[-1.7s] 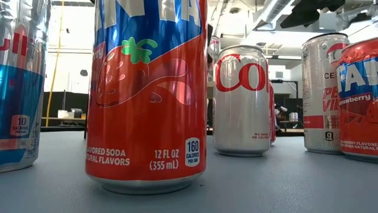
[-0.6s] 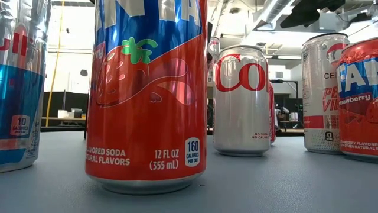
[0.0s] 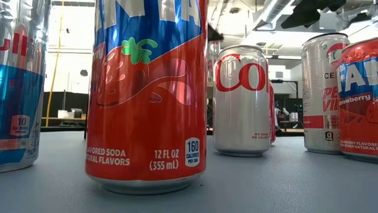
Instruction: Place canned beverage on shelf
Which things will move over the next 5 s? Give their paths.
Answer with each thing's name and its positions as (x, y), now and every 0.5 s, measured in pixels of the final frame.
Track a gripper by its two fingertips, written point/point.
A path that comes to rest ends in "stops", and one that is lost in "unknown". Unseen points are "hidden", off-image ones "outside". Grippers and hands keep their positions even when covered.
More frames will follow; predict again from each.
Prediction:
white Celsius can: (328, 93) (328, 93) (328, 93) (328, 93) (328, 93) (328, 93) (328, 93) (328, 93) (325, 82) (308, 46) (264, 18)
robot's left gripper: (223, 31)/(223, 31) outside outside (296, 10)/outside (306, 15)/outside (312, 35)/(339, 19) (314, 47)/(343, 30) (319, 54)/(343, 40) (317, 50)/(338, 36) (306, 5)/outside outside
robot's right gripper: (294, 14)/(283, 27) (295, 12)/(283, 26) outside/(278, 12) outside outside outside outside outside outside outside outside

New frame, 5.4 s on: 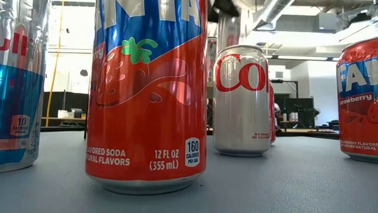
white Celsius can: (229, 37) (222, 47) (219, 51) (219, 53) (218, 53) (217, 53) (216, 54) (214, 54) (214, 54) stops
robot's left gripper: (227, 13)/(238, 7) (220, 28)/(230, 22) (219, 30)/(229, 25) (220, 34)/(230, 28) (218, 33)/(227, 28) (216, 35)/(227, 28) (216, 34)/(227, 29) (212, 35)/(224, 30) (212, 32)/(224, 26) (206, 35)/(218, 30) (198, 39)/(209, 35)

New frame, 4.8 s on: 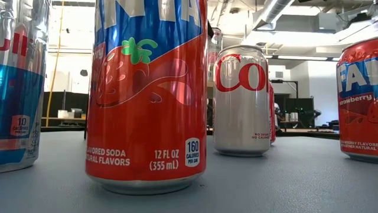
white Celsius can: (211, 55) (211, 55) (211, 55) (215, 55) (220, 56) stops
robot's left gripper: (201, 34)/(213, 28) (194, 42)/(205, 40) (200, 54)/(201, 54) (207, 56)/(207, 56) (202, 57)/(202, 57) (203, 57)/(203, 57) (203, 56)/(203, 56) (195, 50)/(195, 50) outside outside outside
robot's right gripper: outside outside outside/(300, 1) outside/(301, 2) outside/(301, 6) outside/(301, 6) outside/(301, 6) outside/(302, 6) (296, 3)/(282, 13) (269, 6)/(250, 25) outside

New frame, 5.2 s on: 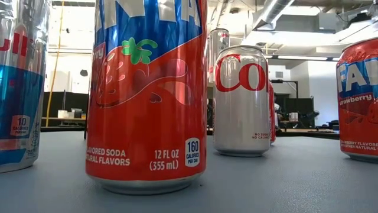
blue and silver Red Bull can: (6, 78) (6, 78) (6, 78) (6, 78) (6, 78) (6, 78) (6, 78) (19, 79) (31, 80) (44, 82) (51, 81)
robot's left gripper: outside outside outside outside outside outside (3, 20)/outside (14, 46)/outside (42, 71)/outside (67, 71)/(21, 39) (100, 72)/(62, 46)
robot's right gripper: outside outside outside outside outside/(364, 0) outside/(362, 11) outside/(350, 12) outside/(341, 13) outside/(333, 9) stops

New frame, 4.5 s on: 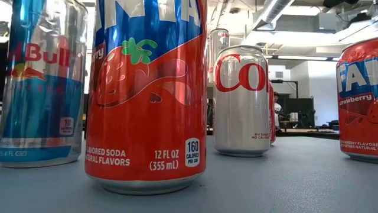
blue and silver Red Bull can: (44, 82) (51, 81) (57, 80) (66, 82) (64, 54) hidden hidden hidden hidden hidden hidden
robot's left gripper: (67, 71)/(21, 39) (100, 72)/(62, 46) (109, 64)/(93, 35) (110, 55)/(104, 30) (112, 37)/(109, 7) outside outside (173, 18)/(180, 10) (186, 44)/(192, 39) (184, 47)/(190, 43) (184, 53)/(189, 49)
robot's right gripper: outside/(331, 7) outside/(331, 7) outside/(331, 7) outside/(331, 6) outside/(331, 7) outside/(330, 6) outside/(326, 5) outside/(303, 16) outside/(296, 19) stops

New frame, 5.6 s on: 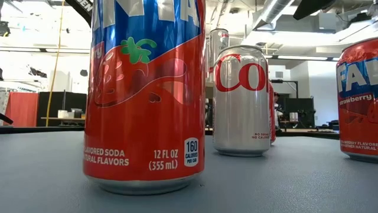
robot's left gripper: (185, 60)/(190, 55) (184, 62)/(190, 56) (183, 68)/(190, 62) (178, 66)/(185, 61) (155, 54)/(161, 49) (141, 4)/outside (126, 12)/outside (134, 32)/(137, 17) (138, 52)/(142, 40) (138, 68)/(145, 62) (142, 52)/(147, 42)

